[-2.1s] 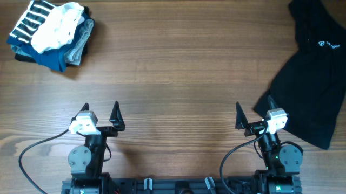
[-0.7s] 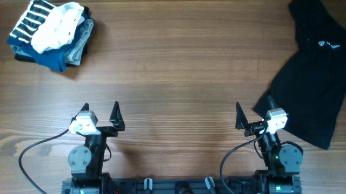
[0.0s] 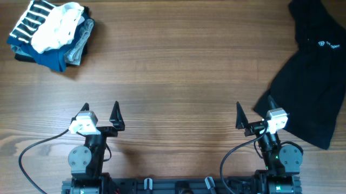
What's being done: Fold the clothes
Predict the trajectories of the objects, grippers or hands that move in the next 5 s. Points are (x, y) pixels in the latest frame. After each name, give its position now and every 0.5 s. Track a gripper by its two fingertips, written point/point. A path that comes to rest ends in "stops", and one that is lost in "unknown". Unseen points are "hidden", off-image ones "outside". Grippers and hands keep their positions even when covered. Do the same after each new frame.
black T-shirt with white logo: (312, 80) (312, 80) (312, 80) (298, 77) (274, 72) (227, 69) (217, 69) (217, 69) (217, 69) (201, 57) (204, 57)
robot's left gripper: (88, 104)/(116, 102) (96, 100)/(123, 103) (91, 63)/(119, 59) (109, 68)/(132, 63) (115, 63)/(134, 60) (112, 70)/(132, 67) (151, 98)/(164, 103) (155, 92)/(162, 96) (155, 94)/(155, 94) (125, 34)/(125, 34) (124, 36)/(124, 36)
robot's right gripper: (239, 103)/(268, 96) (253, 94)/(286, 90) (244, 41)/(274, 36) (279, 70)/(297, 84) (238, 79)/(238, 79) (210, 31)/(235, 32) (238, 33)/(263, 38) (238, 33)/(263, 38) (238, 41)/(262, 46) (234, 82)/(254, 86) (221, 92)/(233, 95)

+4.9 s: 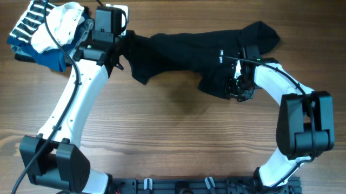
black T-shirt with white logo: (204, 57) (204, 57) (202, 63) (206, 81) (205, 70) (193, 63) (194, 72) stops
robot's left gripper: (124, 36)/(124, 36) (124, 39)/(124, 39) (84, 8)/(84, 8) (57, 39)/(57, 39) (121, 14)/(121, 14) (113, 8)/(113, 8) (113, 44)/(115, 44) (93, 53)/(115, 48) (104, 95)/(120, 85) (111, 94)/(115, 90) (114, 91)/(114, 91)
robot's right gripper: (226, 95)/(230, 96) (231, 94)/(231, 95) outside outside (304, 12)/(304, 12) (262, 15)/(262, 15) (260, 42)/(262, 42) (257, 45)/(278, 51) (220, 94)/(241, 100) (212, 103)/(229, 107) (223, 125)/(234, 129)

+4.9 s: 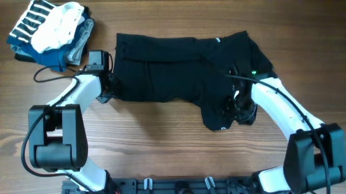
black T-shirt with white logo: (195, 73) (197, 74) (196, 70) (198, 69) (198, 69) (189, 70) (176, 69) (188, 70) stops
robot's left gripper: (114, 91)/(114, 91) (111, 97)/(111, 97) (100, 77)/(100, 77) (97, 79)/(118, 66) (105, 76)/(127, 76) (124, 76)/(125, 76) (107, 64)/(107, 64) (150, 64)/(172, 71) (143, 64)/(154, 65) (150, 64)/(154, 65) (175, 59)/(179, 60)
robot's right gripper: (224, 119)/(238, 124) (228, 124)/(228, 124) (252, 71)/(252, 71) (229, 54)/(249, 61) (235, 49)/(259, 49) (235, 50)/(259, 50) (232, 53)/(255, 53) (234, 54)/(257, 56) (229, 66)/(251, 68) stops

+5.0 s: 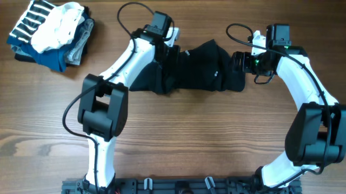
black T-shirt with white logo: (188, 70) (188, 70) (219, 70) (202, 70) (195, 69) (191, 71) (190, 71) (186, 66) (158, 48) (118, 32) (78, 16)
robot's left gripper: (175, 59)/(179, 60) (121, 30)/(144, 28) (112, 34)/(122, 33) (109, 36)/(124, 34) (106, 34)/(127, 32) (110, 37)/(130, 35) (140, 51)/(161, 49) (169, 72)/(184, 71) (135, 28)/(136, 28) outside (33, 7)/(33, 6)
robot's right gripper: (229, 65)/(251, 68) (225, 75)/(245, 82) (256, 71)/(256, 71) (197, 56)/(197, 56) (171, 62)/(189, 58) (191, 66)/(194, 66) (229, 26)/(251, 27) (235, 30)/(258, 33) stops

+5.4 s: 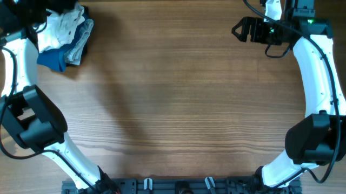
black T-shirt with white logo: (46, 3) (45, 19) (44, 28) stops
robot's left gripper: outside (37, 44)/(39, 37) outside (41, 25)/(66, 21) outside (3, 11)/(36, 1) (4, 12)/(37, 2) (4, 12)/(37, 2) (4, 12)/(37, 2) (24, 27)/(56, 19) (69, 95)/(100, 92)
robot's right gripper: (233, 30)/(255, 33) (233, 31)/(255, 34) (232, 31)/(254, 34) (231, 33)/(253, 36) (252, 9)/(277, 10) (273, 15)/(309, 10) (244, 88)/(277, 76) (238, 104)/(267, 96) stops

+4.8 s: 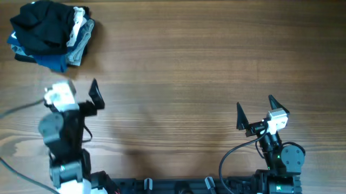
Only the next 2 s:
robot's left gripper: (61, 79)/(92, 76) (83, 102)/(112, 102) stops

